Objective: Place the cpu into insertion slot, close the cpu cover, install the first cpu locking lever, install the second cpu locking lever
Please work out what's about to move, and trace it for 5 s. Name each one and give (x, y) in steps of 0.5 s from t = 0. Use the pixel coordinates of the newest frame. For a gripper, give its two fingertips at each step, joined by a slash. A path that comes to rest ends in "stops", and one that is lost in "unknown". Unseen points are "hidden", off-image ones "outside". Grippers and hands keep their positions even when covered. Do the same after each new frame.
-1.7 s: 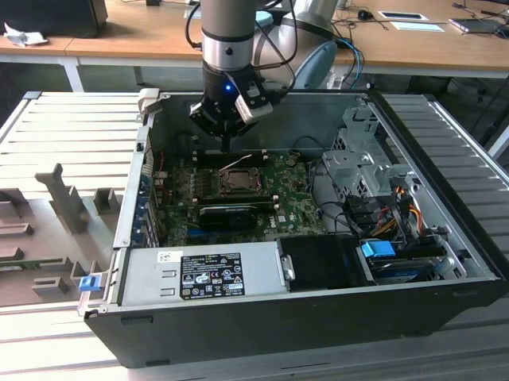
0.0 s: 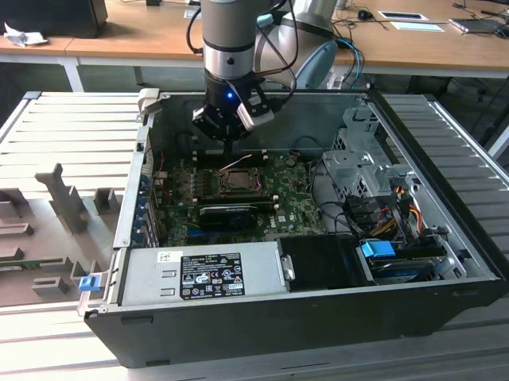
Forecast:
gripper: (229, 158)/(229, 158) (230, 159)/(229, 159) (230, 160)/(230, 160) (231, 162)/(231, 162) (232, 162)/(232, 162) (233, 162)/(232, 162) (235, 162)/(234, 162) (236, 162)/(236, 162) (239, 162)/(239, 162) stops

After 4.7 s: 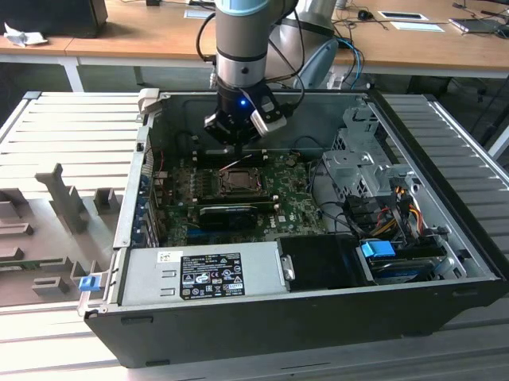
gripper: (239, 162)/(239, 162) (242, 163)/(242, 163) (245, 164)/(245, 164) (247, 167)/(247, 167) stops

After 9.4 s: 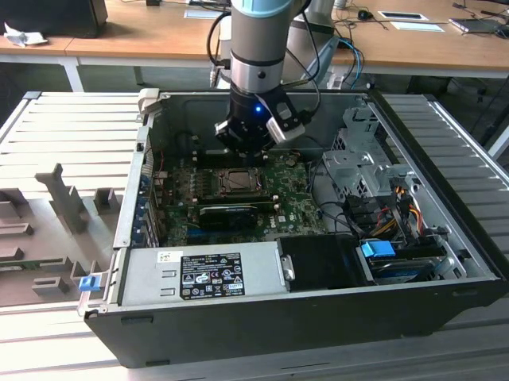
gripper: (251, 170)/(251, 170) (253, 181)/(253, 181) (249, 191)/(249, 191) (231, 194)/(230, 194) (229, 202)/(229, 202) (226, 203)/(226, 203) (224, 202)/(224, 202) (222, 200)/(222, 200) (222, 199)/(221, 199) (221, 199)/(220, 199) (220, 193)/(220, 193)

